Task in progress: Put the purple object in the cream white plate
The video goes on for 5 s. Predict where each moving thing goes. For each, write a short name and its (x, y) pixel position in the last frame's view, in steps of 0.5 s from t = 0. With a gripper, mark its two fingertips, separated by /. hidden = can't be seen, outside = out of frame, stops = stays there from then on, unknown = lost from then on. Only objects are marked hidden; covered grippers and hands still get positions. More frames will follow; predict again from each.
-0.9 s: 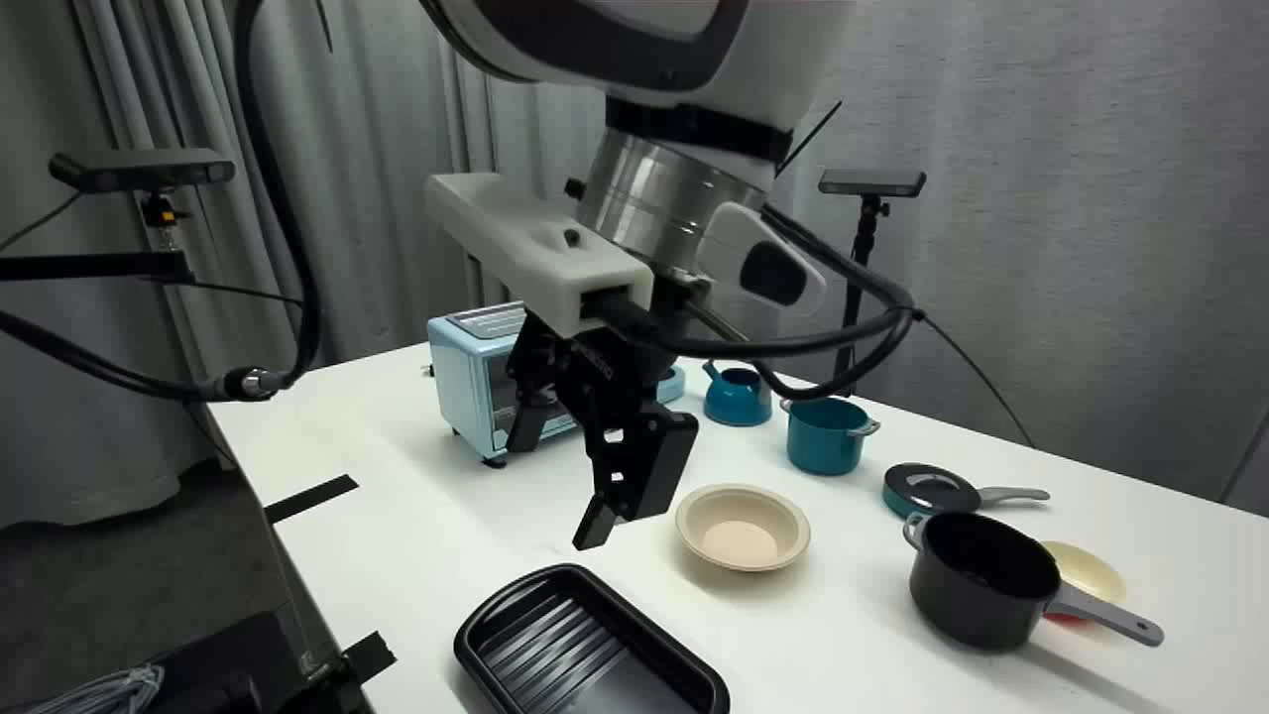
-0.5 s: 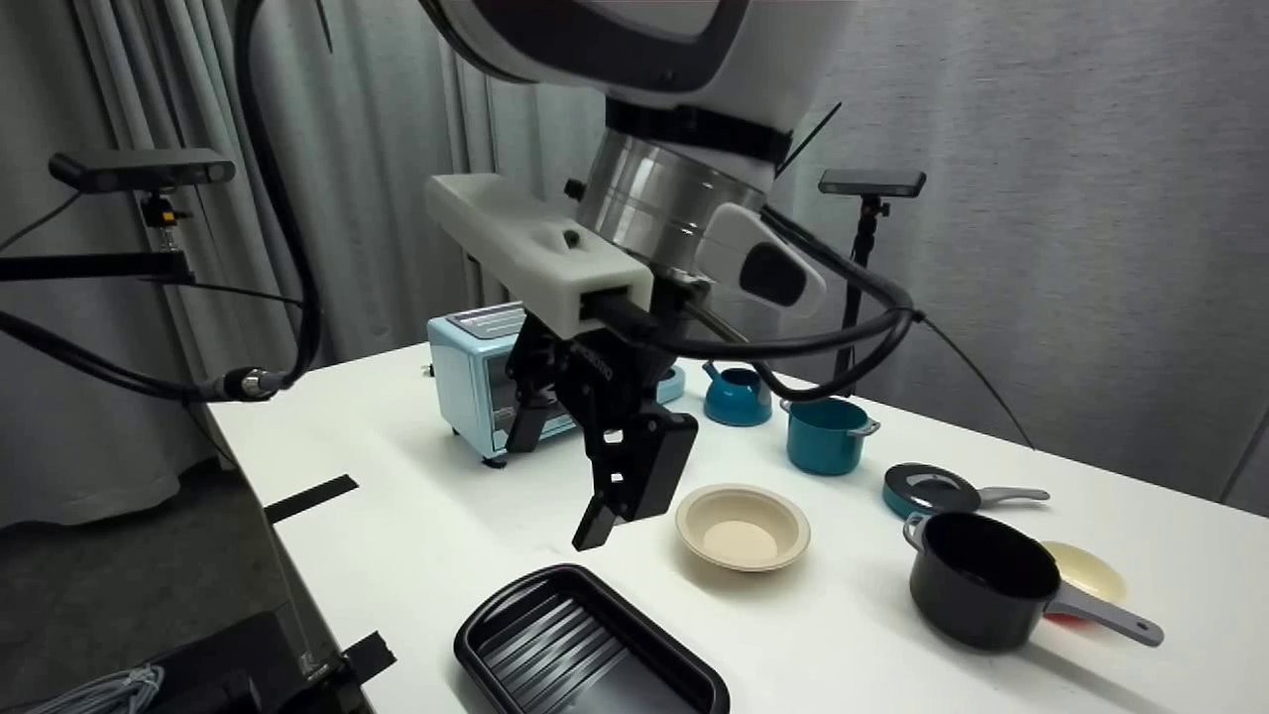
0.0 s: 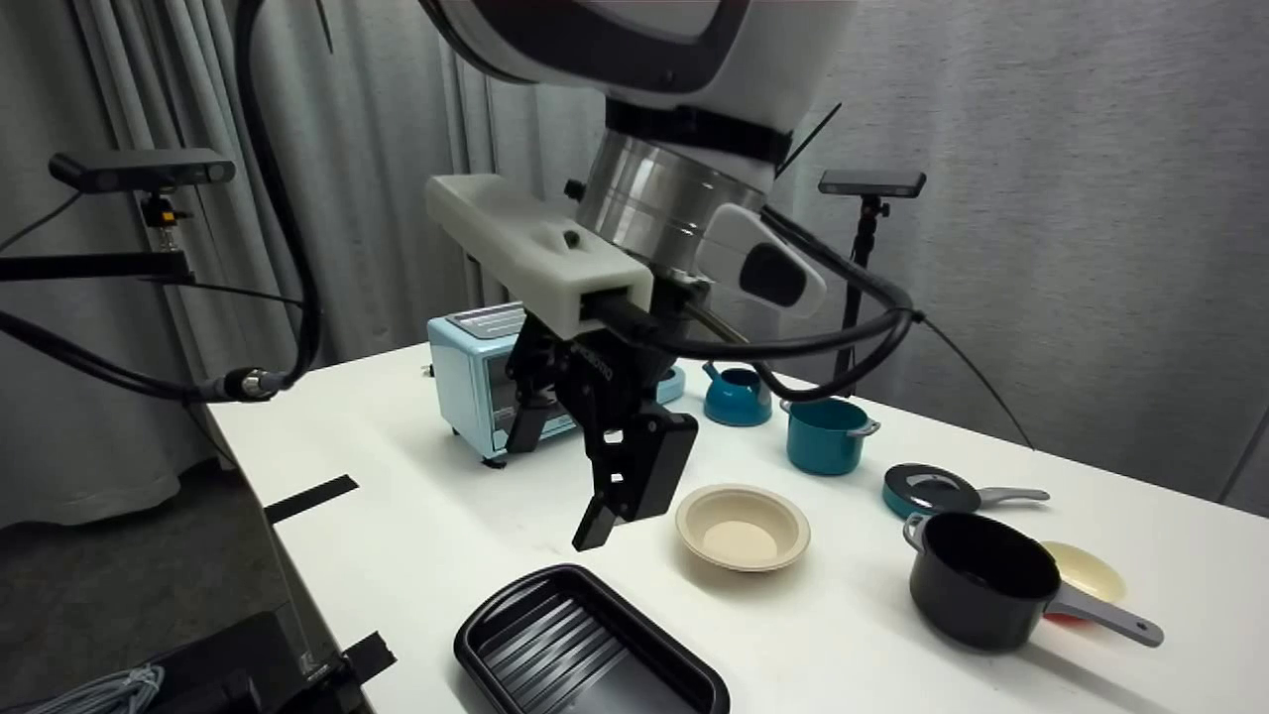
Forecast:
gripper: (585, 547)/(521, 459) (606, 489)/(542, 420) (666, 351)/(598, 317) (705, 327)/(642, 307) (721, 363)/(665, 344) (727, 392)/(673, 373) (720, 407)/(665, 390) (690, 424)/(636, 408) (696, 428)/(643, 415) (690, 450)/(648, 438) (678, 444)/(662, 439)

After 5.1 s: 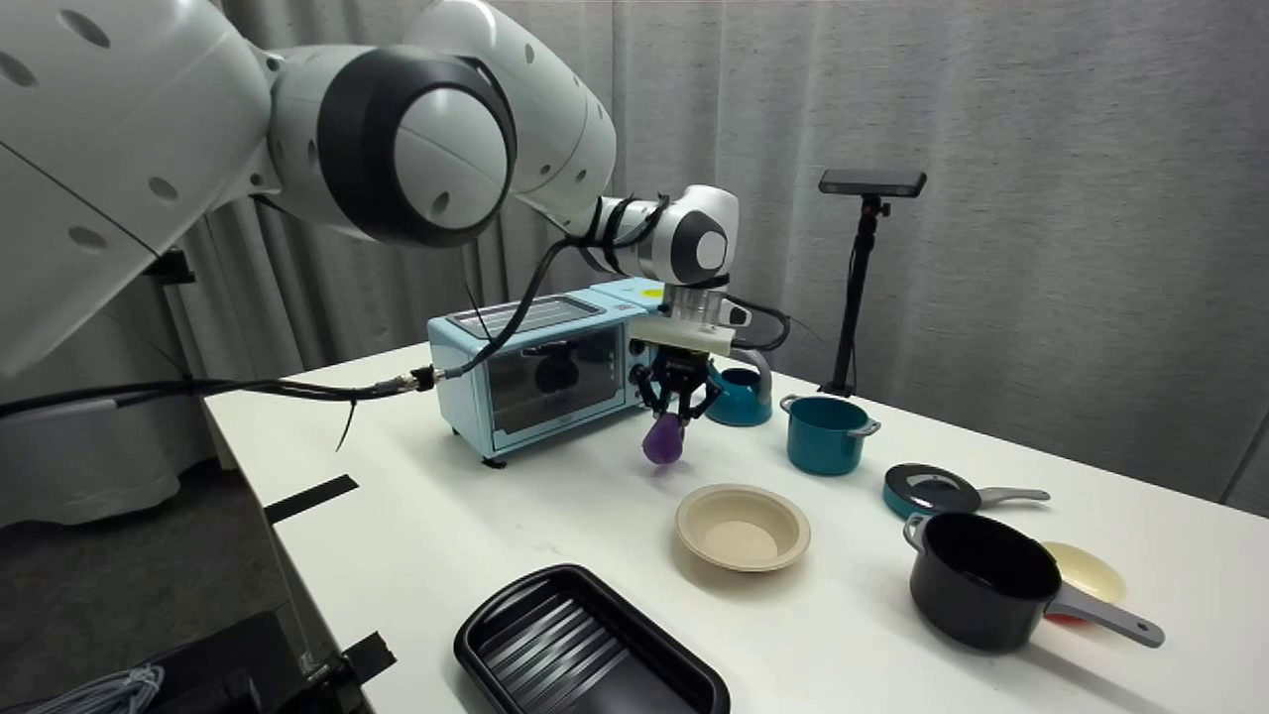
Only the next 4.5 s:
purple soft ball: (664, 440) (689, 407) (715, 424) (742, 453) (757, 481) (756, 510) (755, 526) stops
gripper: (677, 439)/(663, 436) (699, 404)/(686, 403) (736, 413)/(722, 412) (766, 444)/(752, 442) (774, 488)/(759, 485) (771, 511)/(755, 506) (787, 508)/(732, 492) (803, 491)/(734, 475) stops

